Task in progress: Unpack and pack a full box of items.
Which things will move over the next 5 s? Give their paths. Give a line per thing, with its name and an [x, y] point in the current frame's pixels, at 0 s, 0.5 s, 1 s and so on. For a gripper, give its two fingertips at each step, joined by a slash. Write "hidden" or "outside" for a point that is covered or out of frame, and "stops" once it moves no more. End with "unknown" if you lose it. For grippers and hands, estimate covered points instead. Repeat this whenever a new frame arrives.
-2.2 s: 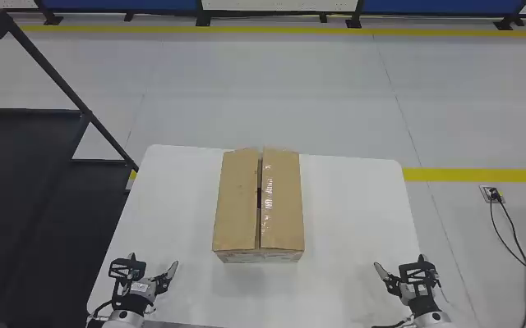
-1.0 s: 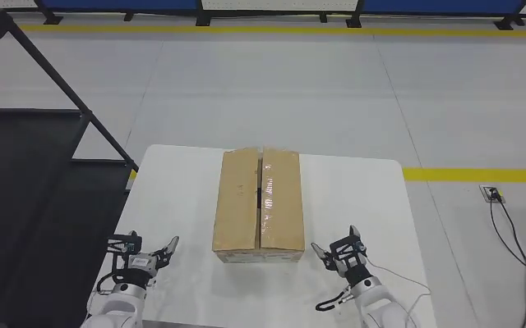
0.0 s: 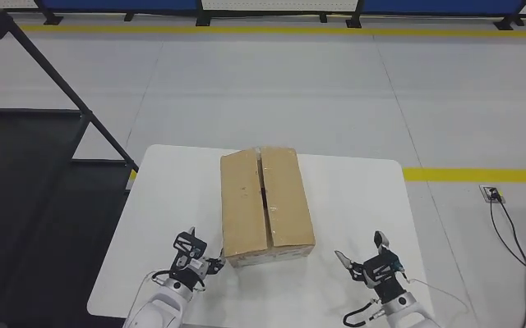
brown cardboard box: [265, 207] [266, 207] [270, 207] [277, 205] [279, 203] [279, 203] [279, 203] [279, 203] [279, 203] [280, 203] [285, 206]
clear packing tape strip: [259, 153] [258, 153] [254, 153] [247, 153] [244, 153] [244, 153] [244, 153] [244, 153] [244, 153] [244, 153] [241, 157]
robot's left gripper: [189, 228]/[232, 249] [184, 227]/[227, 246] [207, 226]/[247, 253] [236, 228]/[273, 262] [252, 233]/[288, 270] [178, 217]/[223, 237] [167, 217]/[212, 234] [163, 189]/[205, 199] [169, 164]/[210, 173] [191, 159]/[227, 173] [203, 167]/[235, 185]
robot's right gripper: [332, 255]/[377, 232] [334, 254]/[380, 231] [343, 254]/[390, 233] [357, 257]/[404, 241] [360, 257]/[408, 241] [349, 255]/[397, 235] [344, 258]/[391, 236] [346, 259]/[394, 238] [362, 267]/[411, 250] [369, 268]/[419, 253] [367, 261]/[417, 246]

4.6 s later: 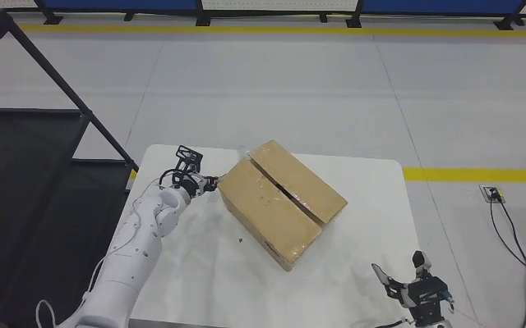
brown cardboard box: [281, 203] [286, 207] [289, 211] [292, 213] [294, 214] [297, 211] stops
clear packing tape strip: [244, 153] [240, 157] [236, 165] [232, 172] [230, 177] [229, 180] [225, 188] [227, 191] [229, 194] [227, 193] [224, 194]
robot's left gripper: [195, 161]/[230, 176] [204, 169]/[236, 187] [204, 181]/[235, 201] [207, 188]/[239, 211] [209, 192]/[241, 216] [213, 196]/[245, 221] [200, 195]/[235, 214] [198, 187]/[232, 208] [206, 179]/[242, 195] [193, 176]/[232, 188] [183, 181]/[224, 193]
robot's right gripper: [369, 267]/[419, 252] [367, 261]/[417, 245] [362, 253]/[413, 240] [343, 276]/[388, 248] [327, 269]/[372, 244] [332, 258]/[379, 237] [335, 258]/[383, 237] [352, 264]/[402, 244] [353, 263]/[404, 244] [351, 262]/[401, 242] [346, 260]/[396, 239]

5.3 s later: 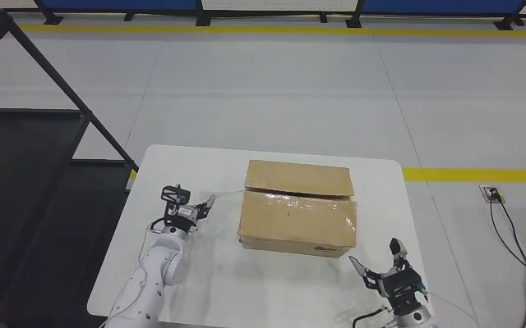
robot's left gripper: [175, 186]/[216, 196] [160, 193]/[202, 197] [149, 203]/[190, 202] [143, 215]/[184, 210] [135, 195]/[178, 198] [144, 192]/[185, 197] [152, 189]/[192, 195] [168, 189]/[208, 198] [194, 188]/[231, 209] [213, 208]/[243, 244] [211, 210]/[241, 244]
robot's right gripper: [346, 260]/[395, 239] [343, 259]/[391, 236] [340, 258]/[388, 234] [337, 256]/[385, 232] [345, 232]/[391, 210] [346, 222]/[384, 201] [341, 213]/[360, 202] [345, 234]/[351, 209] [354, 282]/[350, 235] [359, 305]/[352, 252] [370, 272]/[359, 236]

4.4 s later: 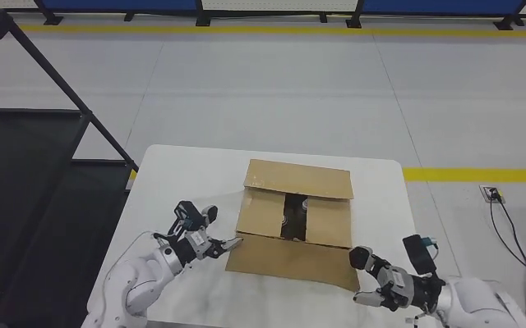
robot's left gripper: [212, 206]/[243, 241] [211, 211]/[241, 245] [213, 212]/[243, 247] [220, 216]/[248, 253] [222, 216]/[251, 253] [224, 219]/[252, 257] [224, 222]/[252, 261] [195, 205]/[230, 235] [189, 205]/[225, 234] [197, 208]/[232, 240] [208, 202]/[245, 235]
robot's right gripper: [357, 304]/[351, 251] [370, 272]/[359, 236] [359, 248]/[348, 230] [333, 186]/[328, 204] [339, 146]/[337, 164] [321, 127]/[336, 150] [318, 129]/[336, 152] [292, 176]/[303, 188] [272, 195]/[291, 206] [267, 179]/[276, 200] [252, 167]/[255, 189]

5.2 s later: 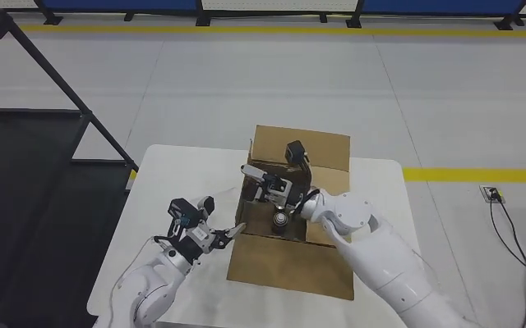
robot's left gripper: [207, 197]/[246, 226] [194, 195]/[233, 214] [185, 199]/[221, 214] [160, 202]/[195, 213] [160, 210]/[195, 218] [183, 187]/[218, 198] [183, 184]/[217, 191] [169, 188]/[203, 183] [162, 200]/[192, 189] [158, 208]/[187, 196] [139, 206]/[173, 194]
robot's right gripper: [244, 166]/[246, 189] [243, 171]/[242, 191] [268, 173]/[265, 188] [246, 171]/[252, 189] [243, 168]/[249, 186] [248, 170]/[253, 187] [247, 173]/[253, 189] [245, 175]/[252, 191] stops

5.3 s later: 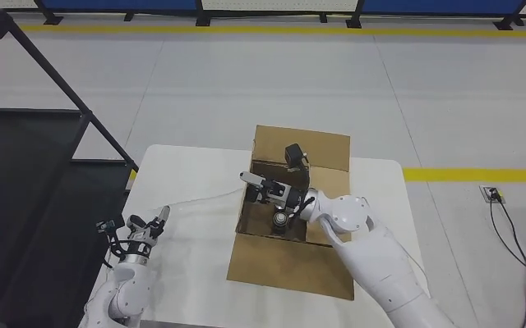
clear packing tape strip: [206, 200] [210, 206] [205, 209] stops
robot's left gripper: [134, 219]/[169, 207] [130, 227]/[165, 213] [163, 208]/[206, 224] [167, 199]/[208, 209] [161, 205]/[200, 210] [160, 204]/[200, 210] [155, 181]/[203, 200] [243, 172]/[281, 200] [287, 200]/[317, 216] [306, 210]/[335, 221] [332, 202]/[360, 228]
robot's right gripper: [243, 174]/[248, 189] [240, 175]/[247, 191] [216, 169]/[230, 186] [208, 171]/[227, 185] [243, 165]/[248, 175] [290, 181]/[285, 181] [333, 174]/[320, 174] [431, 200]/[398, 191] [473, 205]/[433, 201] [487, 203]/[444, 201] [495, 206]/[449, 204]

